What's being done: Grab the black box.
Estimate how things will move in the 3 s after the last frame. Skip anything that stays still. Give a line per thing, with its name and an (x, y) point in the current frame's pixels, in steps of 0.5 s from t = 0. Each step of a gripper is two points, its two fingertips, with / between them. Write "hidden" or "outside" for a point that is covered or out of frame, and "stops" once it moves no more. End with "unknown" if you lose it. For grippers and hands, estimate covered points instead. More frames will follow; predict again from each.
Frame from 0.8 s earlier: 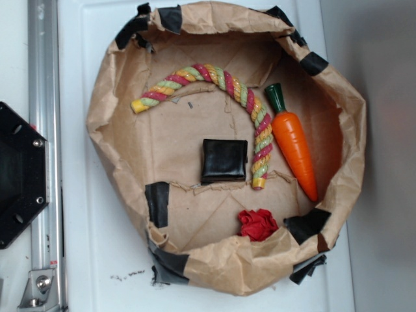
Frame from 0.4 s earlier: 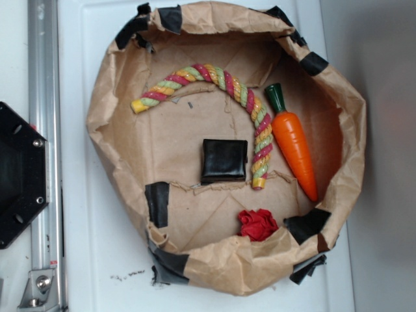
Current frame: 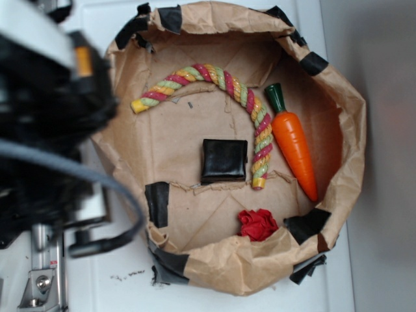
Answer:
black robot gripper: (98, 104)/(83, 192) (202, 104)/(187, 181) (211, 105)/(196, 179) (222, 121)/(208, 187) (226, 124)/(214, 186) (231, 127)/(220, 185) (235, 130)/(226, 183)

